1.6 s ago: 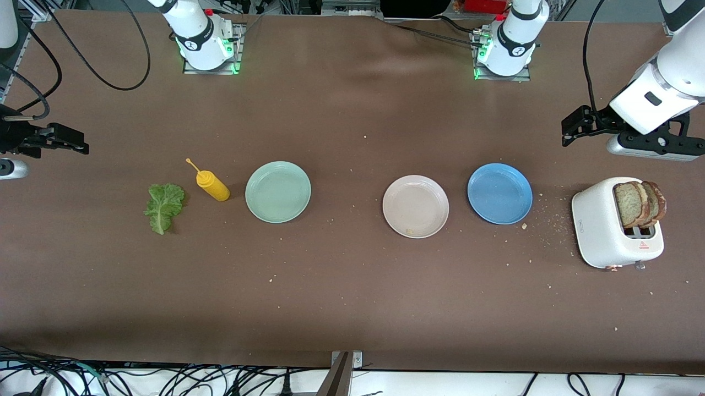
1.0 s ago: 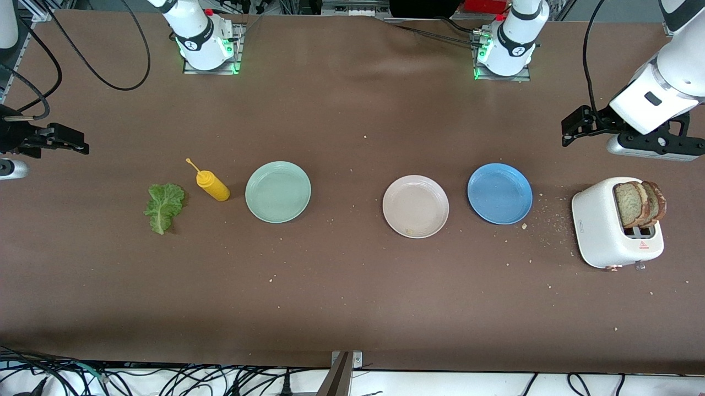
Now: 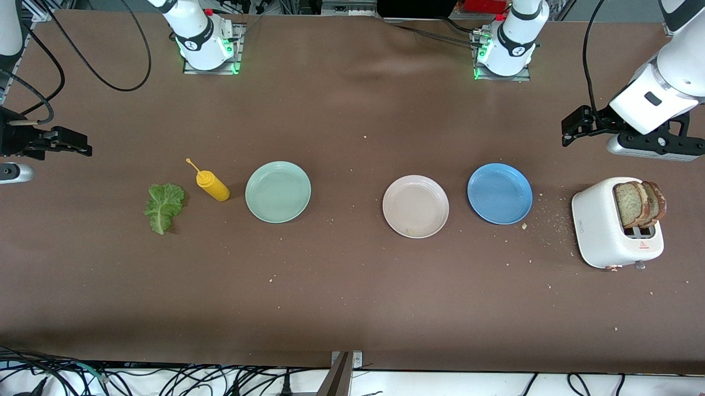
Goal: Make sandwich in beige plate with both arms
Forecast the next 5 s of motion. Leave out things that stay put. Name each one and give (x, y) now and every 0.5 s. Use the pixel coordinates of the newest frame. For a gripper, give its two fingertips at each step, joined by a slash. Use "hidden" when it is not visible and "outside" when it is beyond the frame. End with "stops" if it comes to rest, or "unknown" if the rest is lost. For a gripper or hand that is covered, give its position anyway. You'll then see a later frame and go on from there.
robot's right gripper: (46, 156)/(89, 152) (46, 156)/(89, 152) (40, 159)/(83, 155) (32, 159)/(76, 157) (32, 159)/(76, 157) (34, 159)/(78, 157) (42, 160)/(86, 157) (43, 160)/(87, 157) (44, 160)/(88, 157) (46, 160)/(90, 158) (52, 164)/(94, 162)

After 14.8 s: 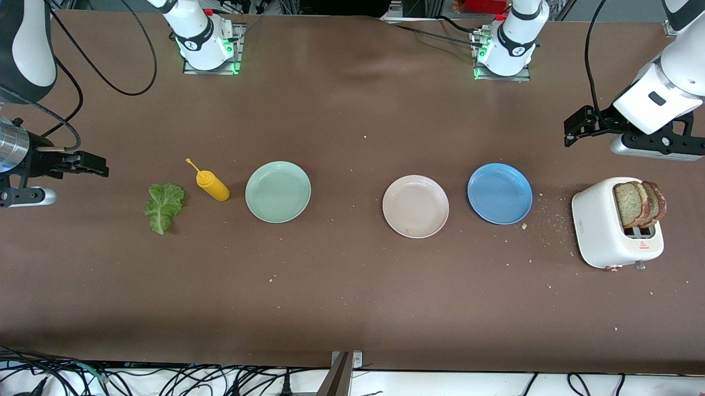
slice of brown bread: (627, 206) (627, 206) (627, 206) (627, 206) (627, 206) (627, 206) (627, 206) (627, 206) (627, 206) (630, 202) (631, 189)
robot's left gripper: (567, 144)/(612, 149) (567, 144)/(612, 149) (567, 144)/(612, 149) (570, 145)/(615, 150) (600, 168)/(643, 169) (641, 203)/(682, 199) (632, 209)/(672, 206) (618, 211)/(656, 209) (614, 206)/(641, 204) (630, 200)/(635, 200) (659, 181)/(663, 181)

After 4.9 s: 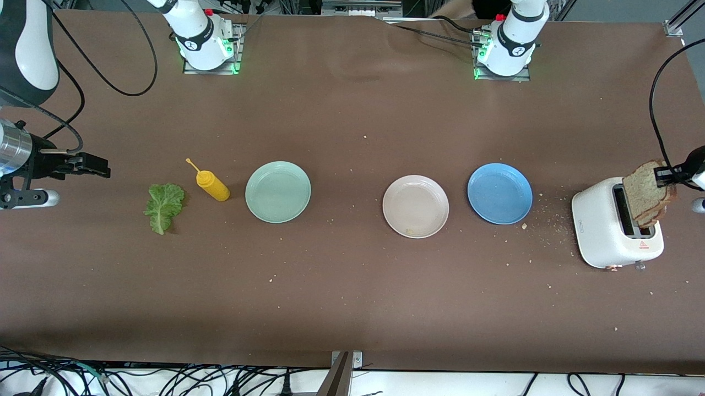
slice of brown bread: (647, 191) (570, 181) (465, 168) (437, 184) (412, 201) (410, 206) (414, 208) stops
robot's left gripper: (658, 184)/(662, 184) (582, 175)/(585, 175) (472, 167)/(475, 167) (436, 197)/(438, 198) (417, 205)/(419, 206) (414, 203)/(424, 209) (430, 200)/(451, 215) (473, 187)/(505, 201) (536, 170)/(578, 180) (562, 176)/(606, 182) (571, 179)/(616, 182)

